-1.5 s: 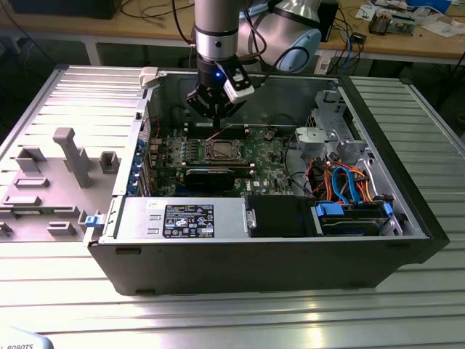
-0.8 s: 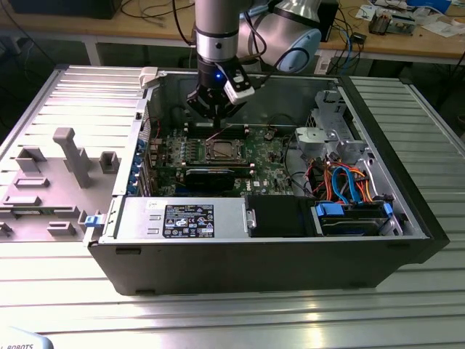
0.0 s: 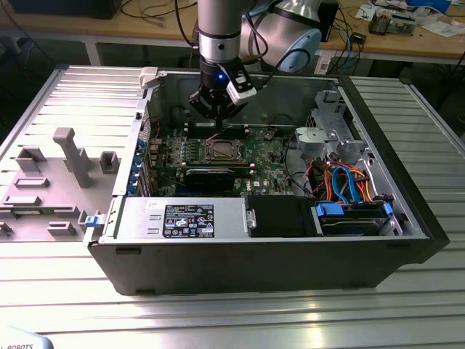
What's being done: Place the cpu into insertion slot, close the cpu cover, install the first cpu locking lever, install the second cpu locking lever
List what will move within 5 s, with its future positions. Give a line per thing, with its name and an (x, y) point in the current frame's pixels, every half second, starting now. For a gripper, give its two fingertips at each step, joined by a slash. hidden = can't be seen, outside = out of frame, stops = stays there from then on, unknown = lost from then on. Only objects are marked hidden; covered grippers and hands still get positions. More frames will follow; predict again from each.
gripper: (219, 131)/(219, 131) (221, 131)/(220, 131) (222, 132)/(222, 132) (224, 133)/(224, 133) (226, 134)/(226, 134) (227, 134)/(227, 134) (229, 135)/(229, 135) stops

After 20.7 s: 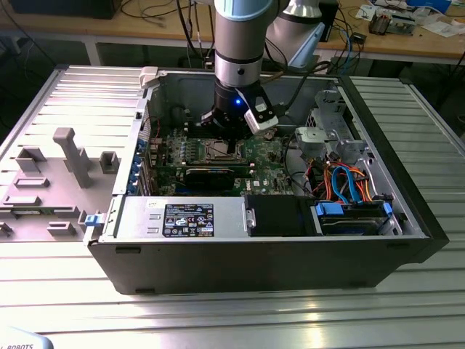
gripper: (232, 150)/(232, 150) (232, 150)/(232, 151) (232, 151)/(232, 151) (231, 150)/(231, 151) (229, 151)/(229, 151) (228, 153)/(228, 153) (227, 153)/(226, 153) (226, 155)/(226, 155) (223, 154)/(223, 154) (220, 155)/(219, 155) (211, 157)/(211, 157)

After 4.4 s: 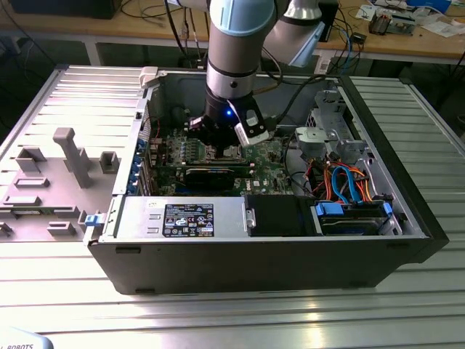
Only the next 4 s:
gripper: (220, 155)/(220, 155) (212, 157)/(211, 157) (210, 158)/(210, 158) (209, 159)/(209, 159) (209, 159)/(209, 159) (207, 160)/(207, 160) stops

